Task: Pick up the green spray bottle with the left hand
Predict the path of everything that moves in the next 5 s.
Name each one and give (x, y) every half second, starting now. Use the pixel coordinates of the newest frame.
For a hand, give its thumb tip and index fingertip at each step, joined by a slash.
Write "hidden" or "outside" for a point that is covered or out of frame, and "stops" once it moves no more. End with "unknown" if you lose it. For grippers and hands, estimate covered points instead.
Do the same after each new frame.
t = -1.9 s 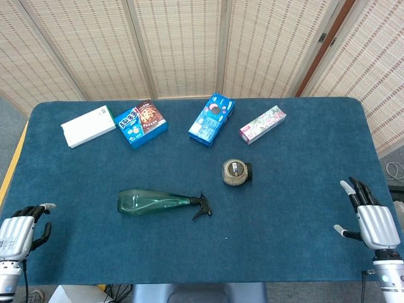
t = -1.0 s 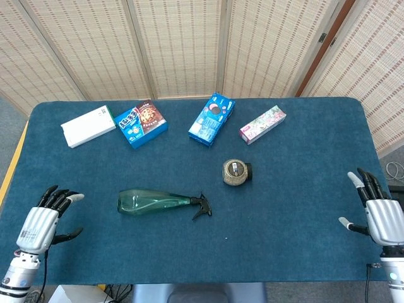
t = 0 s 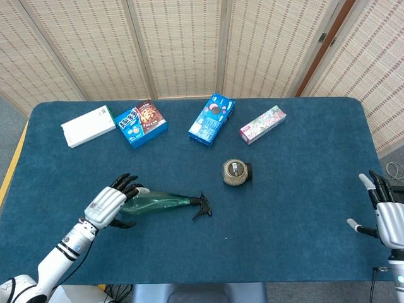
green spray bottle: (160, 203) (160, 203) (160, 203) (154, 205) (138, 205) (109, 200) (106, 200) stops
left robot hand: (135, 223)/(148, 191) (145, 222)/(160, 191) (146, 218)/(160, 189) (137, 221)/(151, 192) (120, 220)/(133, 192) (91, 216)/(104, 187) (95, 213)/(108, 179) (101, 212)/(113, 178) (105, 212)/(116, 182) (105, 213)/(114, 183) (109, 213)/(117, 185)

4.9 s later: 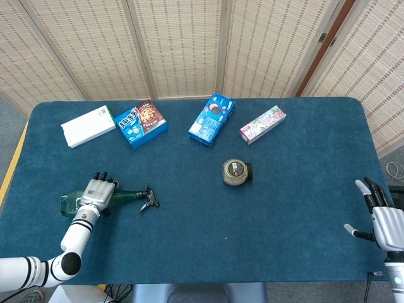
green spray bottle: (105, 201) (104, 201) (109, 197) (114, 187) (103, 178) (89, 176) (81, 183) (78, 189) (78, 191) (76, 193) (72, 194)
left robot hand: (109, 213)/(117, 185) (109, 212)/(116, 185) (113, 207)/(118, 180) (116, 199)/(117, 173) (108, 188)/(99, 163) (98, 184)/(80, 161) (90, 190)/(69, 169) (86, 195)/(66, 174) (87, 198)/(67, 176) (85, 199)/(68, 177) (81, 200)/(63, 177)

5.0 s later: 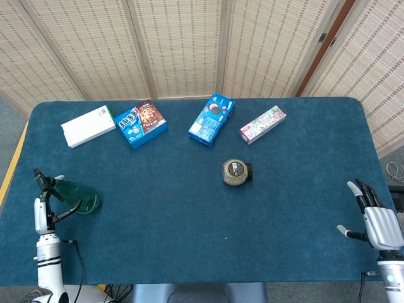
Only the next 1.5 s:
left robot hand: (81, 200)/(63, 177) (78, 202)/(59, 178) (73, 205)/(50, 181) (62, 207)/(44, 184)

